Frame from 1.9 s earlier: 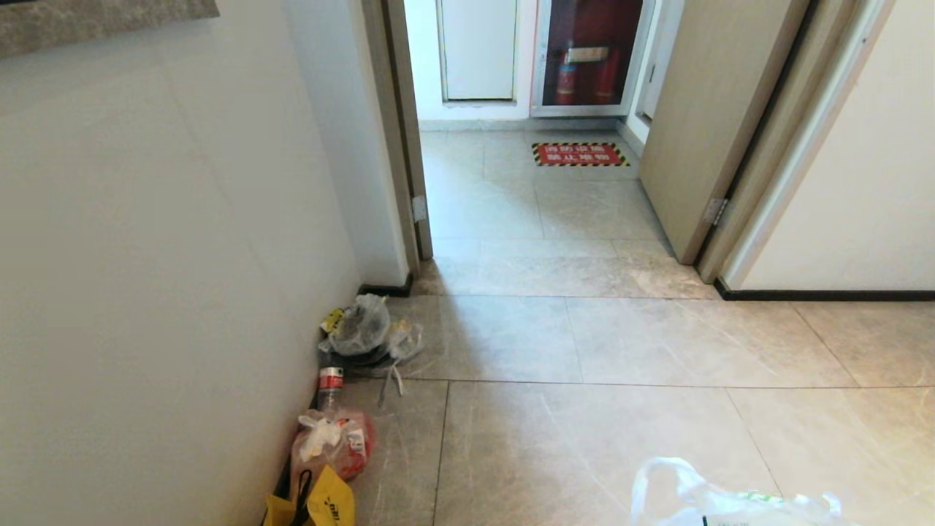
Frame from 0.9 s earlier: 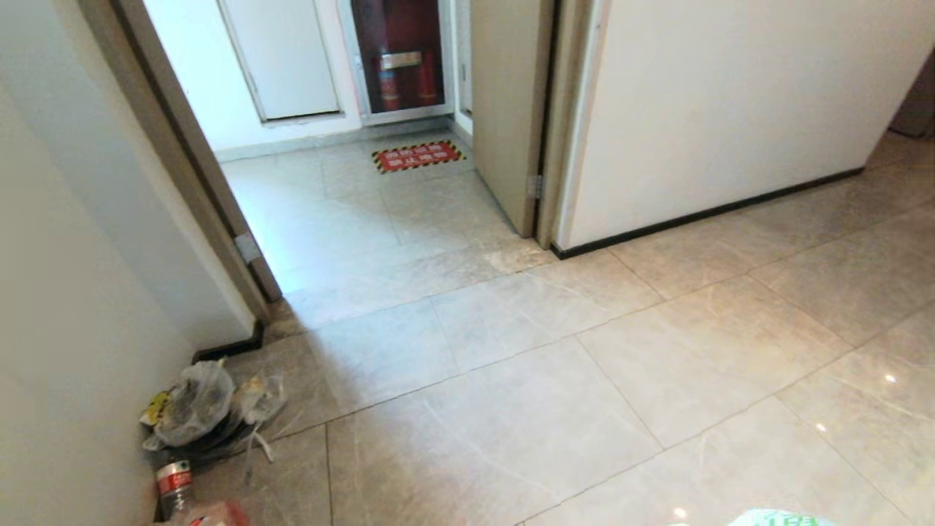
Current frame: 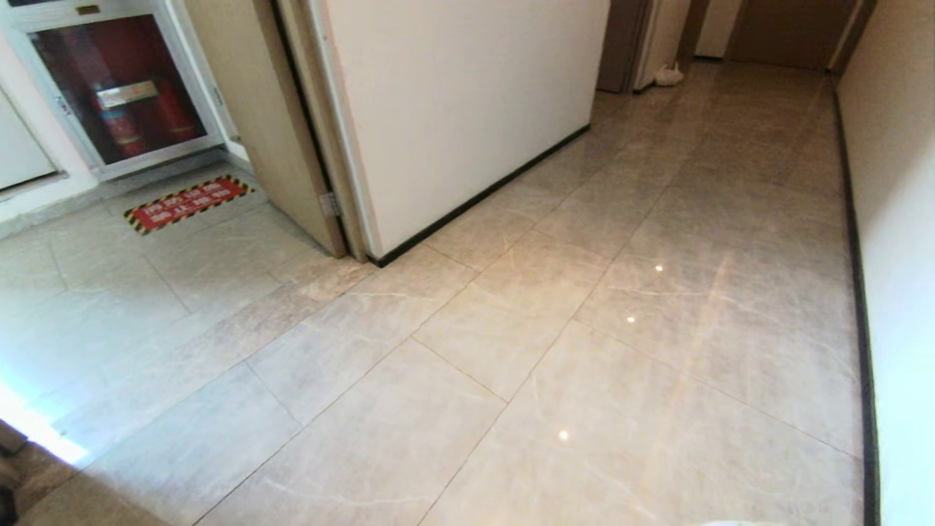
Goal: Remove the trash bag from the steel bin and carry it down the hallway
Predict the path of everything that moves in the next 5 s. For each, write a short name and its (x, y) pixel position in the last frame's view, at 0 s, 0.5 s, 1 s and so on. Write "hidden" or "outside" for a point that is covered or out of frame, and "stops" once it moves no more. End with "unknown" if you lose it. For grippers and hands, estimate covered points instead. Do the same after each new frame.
white plastic trash bag with green print: (738, 523) hidden hidden (742, 516) (754, 516) (741, 503) (771, 506) (782, 485) (746, 449) (689, 401) (675, 374)
robot's right gripper: outside outside outside outside outside outside outside outside outside (795, 339) (728, 318)

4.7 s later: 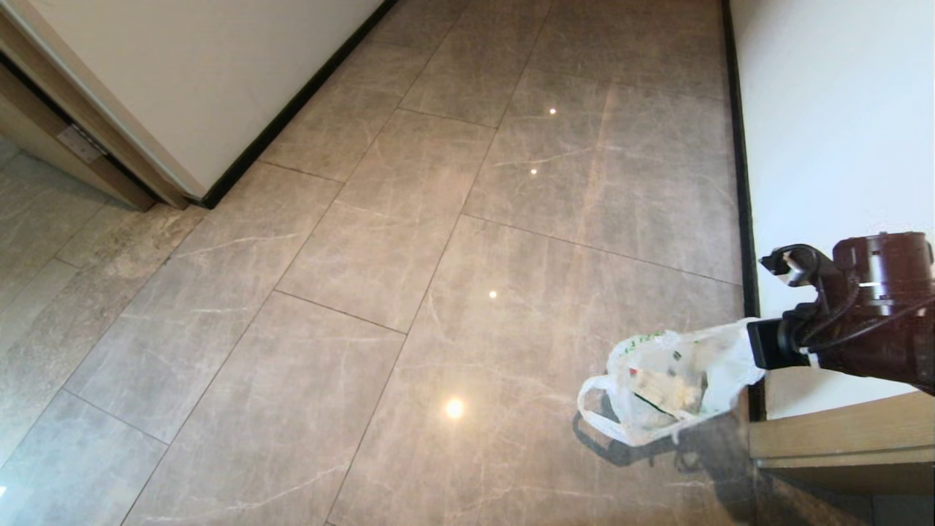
white plastic trash bag with green print: (672, 383) (677, 371) (681, 365) (689, 343) (687, 342) (692, 340) stops
robot's right gripper: (766, 329) (721, 324) (724, 321) (745, 328) (705, 331) (683, 327) (745, 330) (895, 433) outside outside outside

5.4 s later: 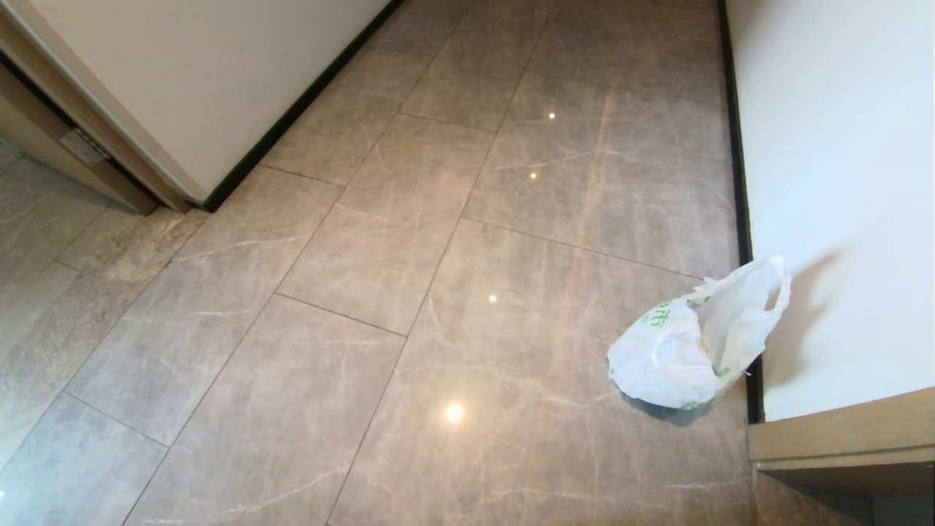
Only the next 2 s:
white plastic trash bag with green print: (695, 339) (686, 358) (676, 377) (667, 397) (662, 416)

